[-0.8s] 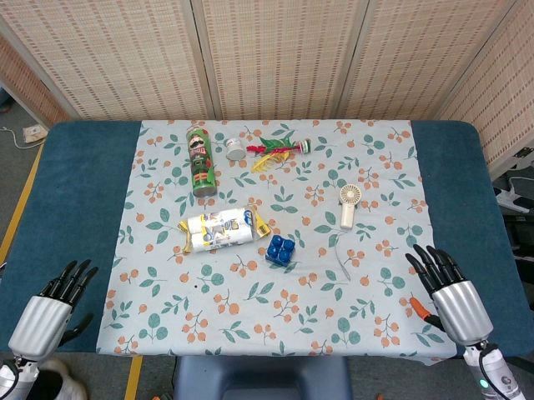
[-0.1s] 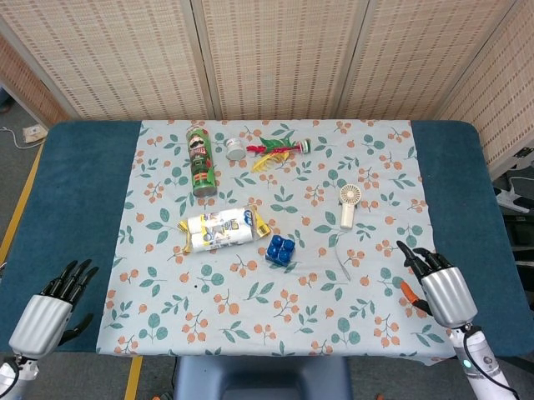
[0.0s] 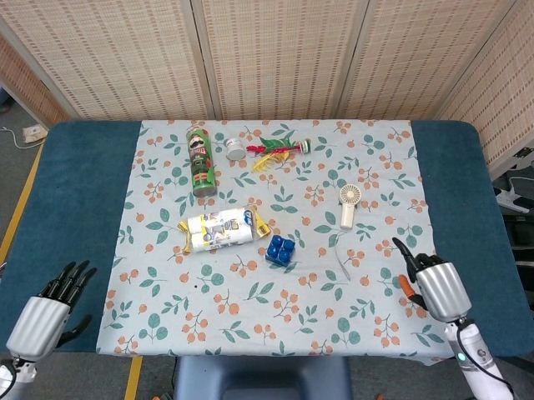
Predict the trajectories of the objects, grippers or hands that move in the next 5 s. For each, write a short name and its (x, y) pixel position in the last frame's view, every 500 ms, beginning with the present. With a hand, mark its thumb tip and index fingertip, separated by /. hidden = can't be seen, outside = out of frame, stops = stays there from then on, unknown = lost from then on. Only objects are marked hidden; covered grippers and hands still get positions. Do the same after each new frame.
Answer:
right robot hand: (400, 276)/(393, 238) (384, 246)/(371, 217) (370, 236)/(361, 209) (359, 227)/(352, 203) (356, 227)/(350, 204) (355, 229)/(349, 205) (356, 228)/(350, 204) (361, 227)/(355, 202) (364, 230)/(358, 205) (367, 235)/(359, 210) (382, 261)/(370, 233)

